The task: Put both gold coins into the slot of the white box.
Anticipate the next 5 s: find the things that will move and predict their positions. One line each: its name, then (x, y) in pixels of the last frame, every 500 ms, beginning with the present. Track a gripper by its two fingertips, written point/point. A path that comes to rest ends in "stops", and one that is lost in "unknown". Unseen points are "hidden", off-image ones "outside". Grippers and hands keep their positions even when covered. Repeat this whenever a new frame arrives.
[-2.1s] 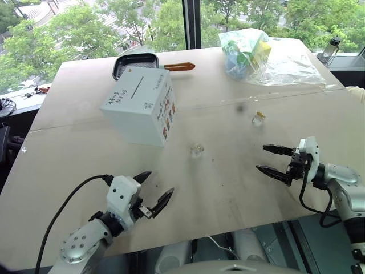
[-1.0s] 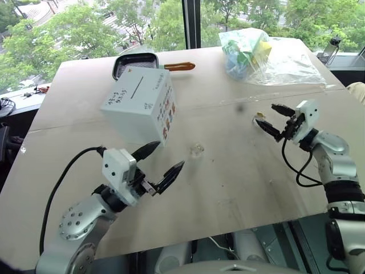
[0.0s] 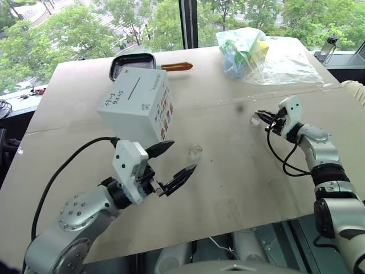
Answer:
gold coin: (258, 114) (258, 114) (257, 113) (256, 113) (257, 112) (244, 100) (205, 104) (200, 111) (202, 113) (181, 79) hidden
left gripper: (175, 142)/(197, 165) (176, 143)/(198, 166) (176, 143)/(198, 166) (177, 143)/(199, 166) (176, 142)/(198, 165) (175, 124)/(196, 139) (188, 104)/(193, 102) (197, 108)/(203, 106) (199, 107)/(202, 107) (165, 74)/(168, 73) (136, 77)/(138, 77)
right gripper: (258, 111)/(255, 113) (259, 111)/(255, 114) (257, 112)/(254, 115) (257, 111)/(253, 115) (257, 111)/(254, 115) (246, 99)/(244, 102) (207, 103)/(208, 107) (203, 109)/(202, 114) (206, 108)/(202, 114) (208, 102)/(205, 112) (214, 89)/(209, 104)

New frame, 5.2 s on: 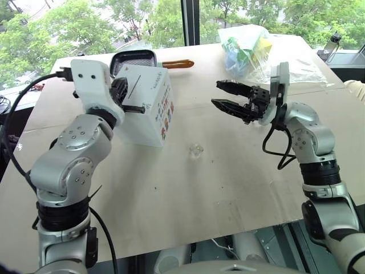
gold coin: (198, 148) (197, 148) (195, 149) (193, 148) (194, 146) (192, 144) (180, 141) (181, 141) (150, 116) (116, 87) hidden
left gripper: (124, 78)/(127, 79) (133, 83)/(142, 89) (141, 87)/(159, 99) (150, 137)/(167, 151) (144, 147)/(160, 161) (144, 150)/(158, 163) (164, 134)/(174, 142) (176, 134)/(180, 138) (148, 112)/(150, 113) (114, 83)/(117, 84) (117, 80)/(120, 81)
right gripper: (216, 83)/(211, 100) (213, 97)/(208, 114) (210, 114)/(205, 130) (206, 130)/(201, 145) (201, 138)/(198, 146) (193, 143)/(191, 146) (182, 140)/(180, 143) (183, 140)/(181, 144) (191, 125)/(188, 133) (201, 97)/(196, 110) (204, 86)/(198, 100)

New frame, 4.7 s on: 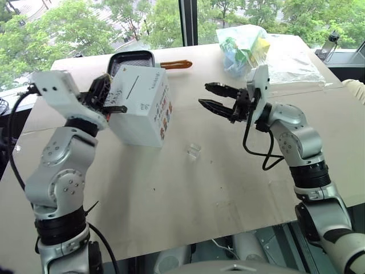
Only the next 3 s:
left gripper: (106, 75)/(109, 76) (124, 84)/(127, 84) (128, 83)/(131, 84) (130, 85)/(133, 86) (132, 88)/(138, 89) (129, 96)/(149, 97) (145, 120)/(173, 134)
right gripper: (205, 86)/(198, 100) (204, 86)/(197, 100) (201, 85)/(194, 100) (200, 84)/(193, 98) (200, 84)/(193, 99) (205, 92)/(198, 106) (228, 123)/(223, 136)

